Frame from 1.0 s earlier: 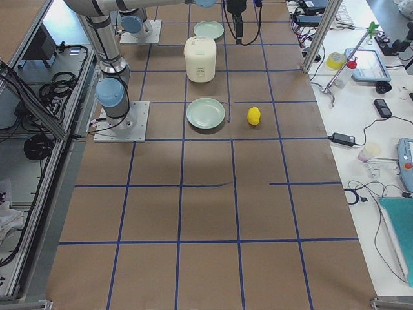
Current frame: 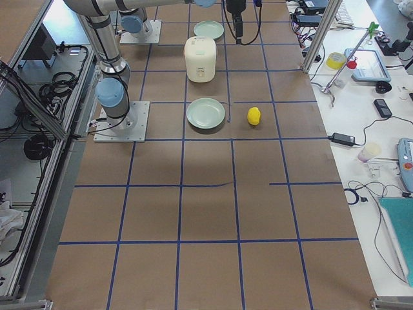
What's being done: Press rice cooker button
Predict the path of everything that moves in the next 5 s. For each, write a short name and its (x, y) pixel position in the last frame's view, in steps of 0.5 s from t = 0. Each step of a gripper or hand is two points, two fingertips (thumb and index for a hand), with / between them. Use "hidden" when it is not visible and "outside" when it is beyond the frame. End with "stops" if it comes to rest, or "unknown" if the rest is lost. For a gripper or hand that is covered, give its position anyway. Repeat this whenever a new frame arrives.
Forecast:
black robot gripper: (239, 44)/(239, 43) (239, 44)/(239, 43) (237, 45)/(237, 44) (225, 46)/(225, 44) (210, 47)/(210, 46) (207, 50)/(207, 49) (204, 53)/(204, 51) stops
human hand: outside outside (19, 287)/(17, 287) (18, 199)/(22, 204) (5, 141)/(10, 144) outside outside outside outside outside outside

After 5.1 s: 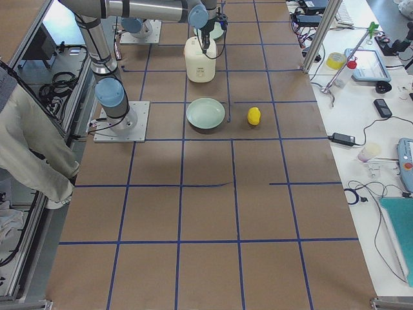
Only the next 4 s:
cream rice cooker: (200, 59) (200, 59) (200, 59) (200, 59) (200, 59) (200, 58) (200, 55) (201, 51) (201, 48)
black robot gripper: (205, 53)/(205, 52) (204, 53)/(204, 52) (202, 53)/(202, 52) (204, 52)/(204, 51) (209, 50)/(209, 49) (213, 49)/(213, 47) (220, 50)/(220, 48) (228, 51)/(228, 50) (234, 52)/(234, 51)

